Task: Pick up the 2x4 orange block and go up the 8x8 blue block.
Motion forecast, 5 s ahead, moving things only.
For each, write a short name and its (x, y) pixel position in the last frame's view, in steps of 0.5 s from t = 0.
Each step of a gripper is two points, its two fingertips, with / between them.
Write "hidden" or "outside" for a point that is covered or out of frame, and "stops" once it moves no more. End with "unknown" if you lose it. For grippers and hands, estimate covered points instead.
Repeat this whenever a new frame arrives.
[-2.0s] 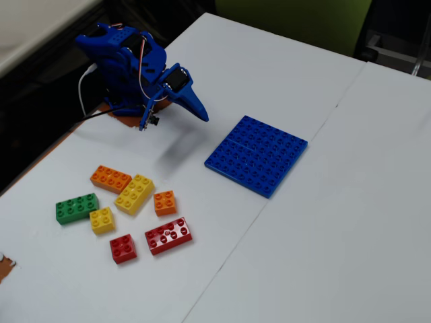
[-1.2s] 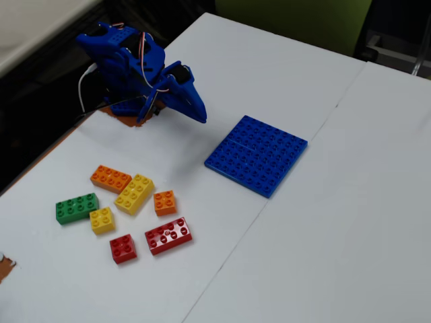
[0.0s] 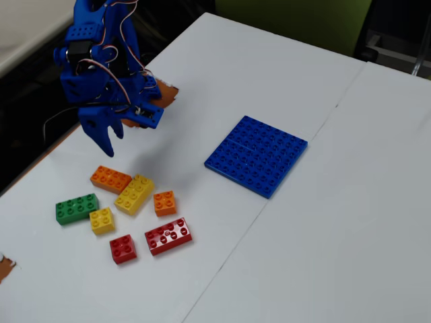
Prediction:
orange 2x4 block: (111, 180) (111, 180) (111, 180) (111, 181) (112, 182) (126, 161) (181, 113) (234, 103) (251, 126) (246, 123) (247, 123)
gripper: (113, 157)/(123, 142) (99, 170)/(118, 153) (103, 184)/(123, 165) (106, 190)/(125, 171) (107, 193)/(121, 180) (114, 167)/(127, 158) (173, 118)/(188, 109) (236, 114)/(247, 103) (248, 137)/(259, 127) (242, 133)/(253, 122) (242, 132)/(253, 122)

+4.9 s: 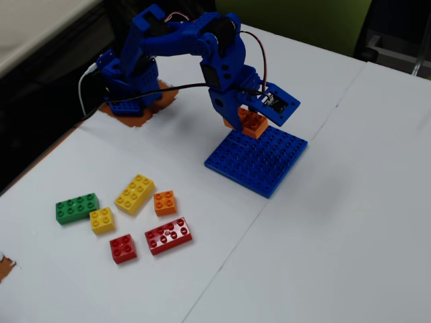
orange 2x4 block: (246, 122) (252, 123) stops
gripper: (242, 132)/(253, 122) (250, 133)/(261, 123) stops

